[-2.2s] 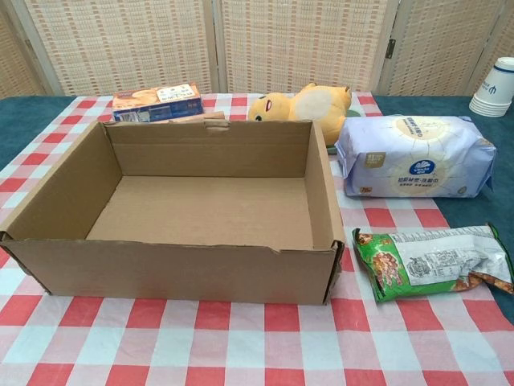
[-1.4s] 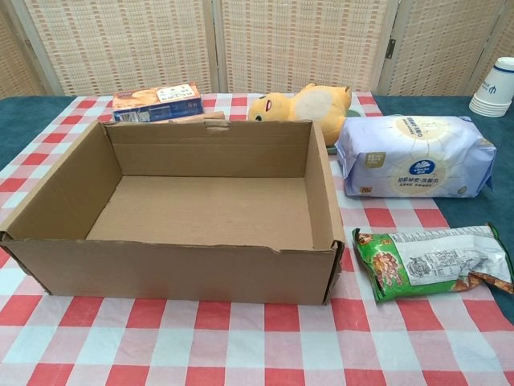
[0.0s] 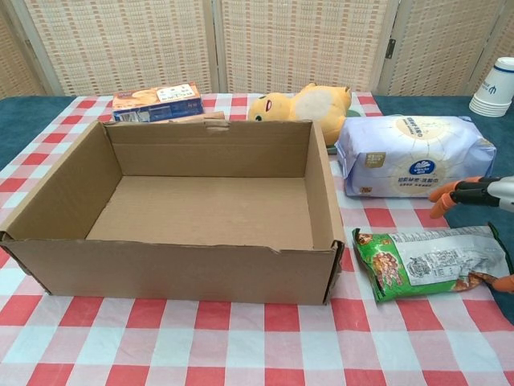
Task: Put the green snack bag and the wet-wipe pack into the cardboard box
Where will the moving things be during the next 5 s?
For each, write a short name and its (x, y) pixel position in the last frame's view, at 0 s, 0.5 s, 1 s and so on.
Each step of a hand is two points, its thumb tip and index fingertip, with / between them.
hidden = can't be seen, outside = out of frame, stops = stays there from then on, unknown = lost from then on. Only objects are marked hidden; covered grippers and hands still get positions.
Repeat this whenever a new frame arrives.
green snack bag: (434, 262) (435, 263) (440, 254) (457, 215) (456, 119) (336, 38) (207, 118) (227, 225) stops
right robot hand: (492, 285)/(429, 199) (478, 285)/(431, 221) (470, 278)/(451, 237) (485, 250)/(492, 215) (488, 158)/(506, 111) (364, 73)/(392, 19) (231, 104)/(217, 33) (265, 117)/(203, 16) (365, 107)/(304, 13) (483, 113)/(429, 31) (471, 140)/(425, 62)

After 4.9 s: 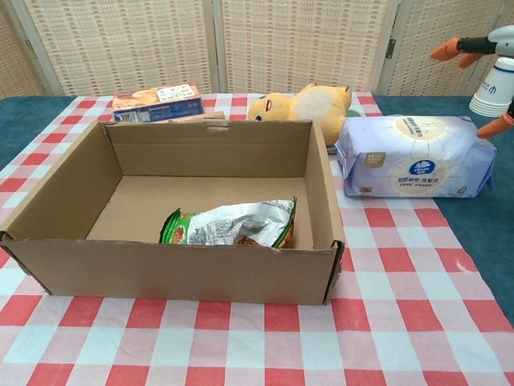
lavender wet-wipe pack: (415, 156) (415, 156) (415, 156) (417, 156) (425, 156) (434, 88) (365, 0) (214, 37) (207, 97) (207, 171) (210, 173)
right robot hand: (478, 135)/(431, 56) (444, 158)/(398, 85) (431, 168)/(390, 101) (424, 181)/(388, 118) (420, 174)/(398, 115) (432, 112)/(407, 36) (373, 0)/(349, 0) (226, 54)/(199, 0) (221, 130)/(190, 27) (237, 136)/(181, 34) (456, 93)/(410, 0)

